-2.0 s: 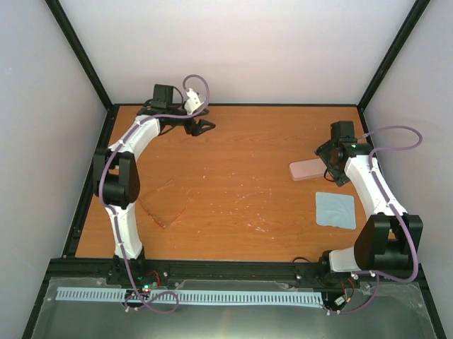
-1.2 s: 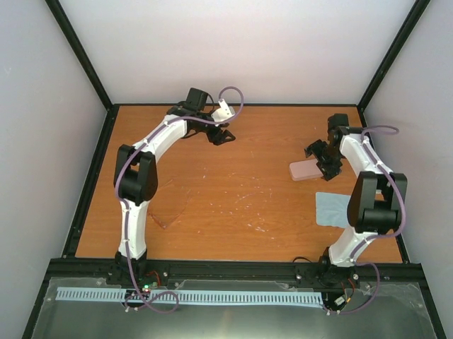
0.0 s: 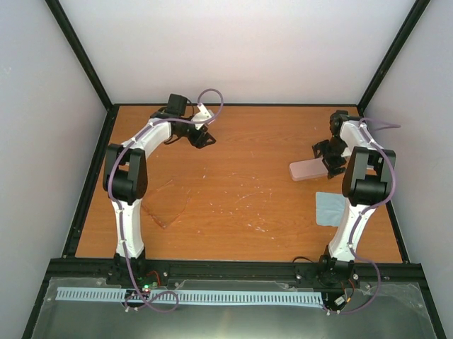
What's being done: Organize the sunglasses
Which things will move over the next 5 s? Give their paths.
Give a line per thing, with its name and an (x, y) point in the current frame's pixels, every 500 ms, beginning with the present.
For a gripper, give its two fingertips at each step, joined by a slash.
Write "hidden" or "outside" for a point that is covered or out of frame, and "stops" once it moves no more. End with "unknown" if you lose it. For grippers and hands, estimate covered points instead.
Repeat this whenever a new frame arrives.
pink glasses case: (309, 169) (310, 171) (298, 166) (260, 147) (245, 144) (242, 142) (252, 151) (262, 166) (256, 172) stops
robot's left gripper: (206, 130)/(214, 141) (199, 128)/(208, 138) (203, 126)/(210, 136) (216, 129)/(223, 143) (222, 135)/(231, 151) (227, 135)/(236, 152) (228, 134)/(237, 152) (206, 130)/(217, 146) (191, 131)/(203, 145) (191, 130)/(203, 145) (194, 127)/(206, 141)
robot's right gripper: (317, 159)/(329, 179) (315, 162)/(326, 180) (314, 163)/(323, 175) (263, 129)/(273, 141) (243, 135)/(253, 147) (238, 128)/(249, 139) (238, 130)/(250, 140) (258, 161)/(273, 168) (252, 163)/(267, 170) (258, 161)/(271, 167) (293, 156)/(293, 157)

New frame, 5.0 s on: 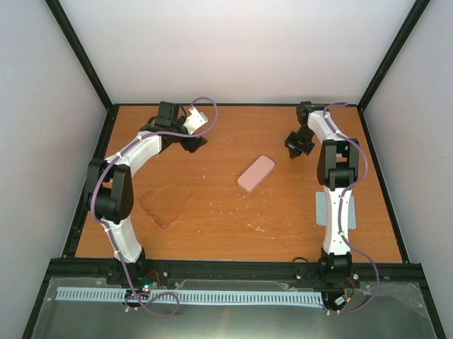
pink glasses case: (256, 174) (256, 174) (256, 174) (255, 174) (254, 176) (248, 180) stops
robot's left gripper: (196, 127)/(207, 142) (220, 144)/(227, 161) (229, 151)/(235, 169) (227, 151)/(234, 169) (227, 151)/(234, 169) (230, 159)/(235, 177) (239, 171)/(242, 191) (242, 166)/(248, 185) (242, 170)/(249, 189) stops
robot's right gripper: (291, 158)/(291, 158) (278, 164)/(278, 165) (275, 170)/(275, 170) (277, 147)/(277, 147) (271, 161)/(271, 161) (267, 171)/(267, 171) (273, 161)/(281, 165) (281, 165)/(289, 170) stops

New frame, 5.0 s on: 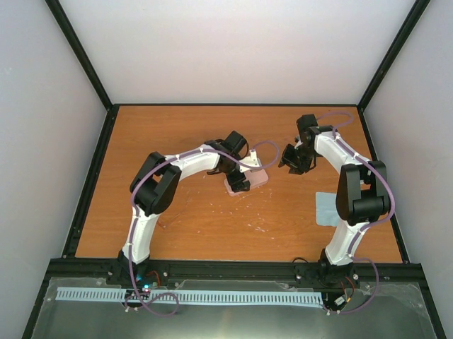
pink glasses case: (246, 182) (246, 180) (261, 137) (251, 113) (247, 109) (247, 109) (248, 109) (248, 109) (248, 108) (248, 109) (251, 115)
robot's left gripper: (242, 172)/(248, 190) (241, 174)/(246, 188) (255, 135)/(260, 146) (248, 112)/(245, 113) (247, 114)/(243, 113) (247, 114)/(243, 114) (248, 115)/(245, 115) (249, 115)/(245, 114) (249, 115)/(245, 114) (251, 113)/(245, 112) (248, 111)/(245, 118)
robot's right gripper: (280, 166)/(289, 171) (280, 166)/(289, 171) (288, 130)/(305, 140) (270, 110)/(280, 118) (255, 106)/(265, 111) (252, 105)/(262, 108) (242, 107)/(250, 109) (244, 110)/(250, 112) (252, 106)/(254, 108) (252, 106)/(254, 108) (252, 109)/(258, 112)

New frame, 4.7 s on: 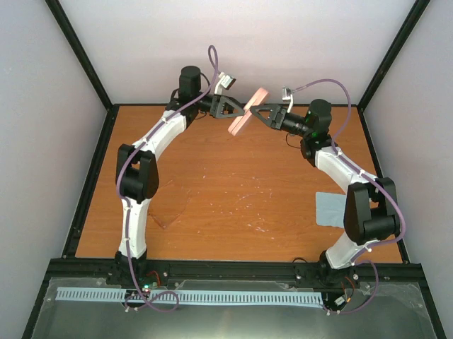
pink glasses case: (248, 112) (253, 117) (255, 120) (255, 121) (256, 125) (254, 128) (254, 124) (253, 116) (249, 115) (246, 116) (246, 134)
robot's left gripper: (249, 113)/(243, 113) (245, 109)/(245, 117) (243, 115)/(244, 122) (248, 121)/(249, 128) (245, 121)/(246, 128) (239, 118)/(242, 129) (226, 116)/(222, 120) (235, 127)/(231, 131) (238, 125)/(236, 128) (237, 126)/(237, 126) (232, 123)/(233, 124)
robot's right gripper: (252, 109)/(255, 111) (255, 114)/(263, 117) (255, 115)/(263, 119) (255, 116)/(262, 120) (257, 123)/(265, 126) (257, 126)/(263, 128) (256, 123)/(263, 126) (255, 116)/(261, 119) (250, 116)/(255, 118) (249, 116)/(254, 118) (305, 129)/(321, 143)

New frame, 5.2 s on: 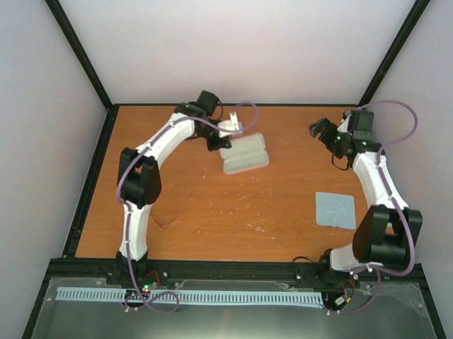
pink glasses case: (244, 153) (244, 171) (248, 166) (248, 168) (248, 167) (246, 160) (248, 153) (248, 152) (248, 154) (247, 158) (246, 160)
robot's left gripper: (230, 145)/(230, 147) (234, 156)/(234, 159) (238, 150)/(238, 153) (238, 153)/(238, 156) (238, 148)/(237, 157) (239, 133)/(241, 148) (249, 103)/(253, 114) (241, 125)/(243, 129) (233, 146)/(233, 146) (227, 165)/(227, 165) (229, 161)/(230, 164)
robot's right gripper: (311, 127)/(329, 143) (307, 131)/(324, 146) (306, 136)/(323, 151) (305, 136)/(322, 151) (305, 136)/(322, 151) (316, 149)/(331, 162) (347, 175)/(356, 185) (322, 162)/(330, 168) (268, 142)/(273, 144) (244, 149)/(250, 149) (268, 151)/(269, 151)

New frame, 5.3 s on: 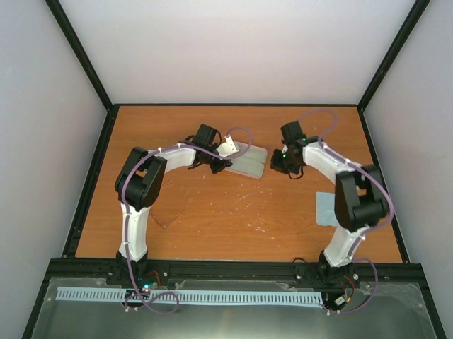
robot's left gripper: (229, 161)/(231, 164) (231, 157)/(232, 160) (231, 158)/(232, 160) (229, 158)/(233, 164) (231, 153)/(235, 159) (236, 156)/(238, 160) (252, 152)/(253, 156) stops
robot's right gripper: (276, 168)/(276, 168) (266, 172)/(266, 172) (263, 164)/(263, 164) (261, 160)/(261, 160) (278, 156)/(285, 159) (314, 187)/(323, 192) (344, 194)/(353, 201) (346, 194)/(355, 199) (347, 197)/(356, 202) (348, 197)/(354, 200) (349, 197)/(353, 199)

